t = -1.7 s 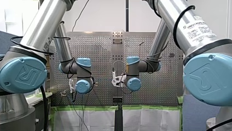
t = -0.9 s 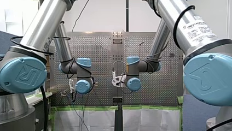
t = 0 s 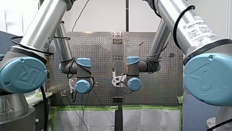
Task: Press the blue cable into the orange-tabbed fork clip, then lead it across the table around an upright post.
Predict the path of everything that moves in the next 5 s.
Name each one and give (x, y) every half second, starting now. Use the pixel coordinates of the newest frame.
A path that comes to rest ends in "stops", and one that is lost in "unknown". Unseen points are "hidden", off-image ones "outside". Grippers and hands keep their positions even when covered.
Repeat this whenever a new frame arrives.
blue cable: (83, 99) (83, 99) (83, 99) (83, 99) (83, 99) (83, 99) (83, 99) (83, 100) (82, 101) (79, 102) (79, 101)
robot's left gripper: (91, 80) (91, 80) (91, 80) (91, 80) (91, 80) (91, 80) (91, 80) (91, 80) (91, 80) (87, 84) (87, 82)
robot's right gripper: (124, 77) (124, 77) (124, 77) (124, 77) (124, 77) (124, 77) (124, 77) (124, 83) (124, 86) (124, 86) (122, 83)

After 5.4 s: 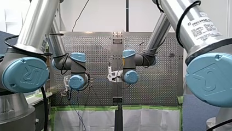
blue cable: (79, 97) (80, 94) (79, 93) (77, 95) (77, 99) (77, 101) stops
robot's left gripper: (87, 77) (87, 69) (85, 69) (81, 74) (79, 81) (79, 87) (81, 91) (81, 90) (80, 91) (79, 94) (79, 92)
robot's right gripper: (119, 75) (121, 60) (122, 66) (119, 69) (117, 79) (117, 84) (119, 86) (120, 86) (120, 88) stops

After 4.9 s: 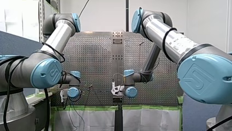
blue cable: (78, 103) (78, 102) (78, 102) (79, 101) (79, 101) (80, 100) (81, 101) (83, 101) stops
robot's left gripper: (78, 92) (79, 91) (80, 89) (81, 88) (82, 87) (81, 89) (81, 95) (83, 91) (84, 91) (87, 88) (86, 87)
robot's right gripper: (121, 88) (121, 88) (122, 88) (125, 87) (127, 85) stops

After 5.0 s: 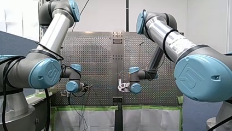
robot's left gripper: (86, 87) (87, 87) (87, 92) (87, 91) (87, 88) (87, 88) (87, 88) (87, 88) (90, 91) (93, 89) (94, 87)

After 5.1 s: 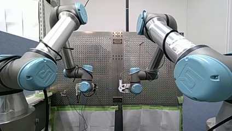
blue cable: (85, 102) (85, 102) (85, 102) (85, 102) (86, 102) (86, 102) (86, 102) (86, 101) (87, 98) (88, 95) (89, 93)
robot's left gripper: (94, 87) (96, 86) (96, 86) (95, 88) (96, 88) (95, 88) (96, 88) (97, 86) (100, 77) (102, 69) (105, 66)
robot's right gripper: (128, 87) (128, 87) (128, 87) (128, 87) (128, 87) (128, 87) (128, 87) (128, 87) (129, 80) (129, 69) (130, 59)

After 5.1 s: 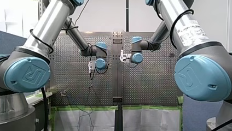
blue cable: (89, 92) (89, 90) (90, 88) (91, 85) (92, 84) (92, 83) (97, 85) (98, 85) (99, 84) stops
robot's left gripper: (105, 66) (106, 59) (109, 55) (110, 50) (113, 44) (114, 40) (117, 37) (120, 37) (120, 35) (120, 35) (122, 38)
robot's right gripper: (130, 58) (131, 54) (132, 47) (134, 42) (137, 36) (140, 35) (144, 34) (148, 33) (153, 34) stops

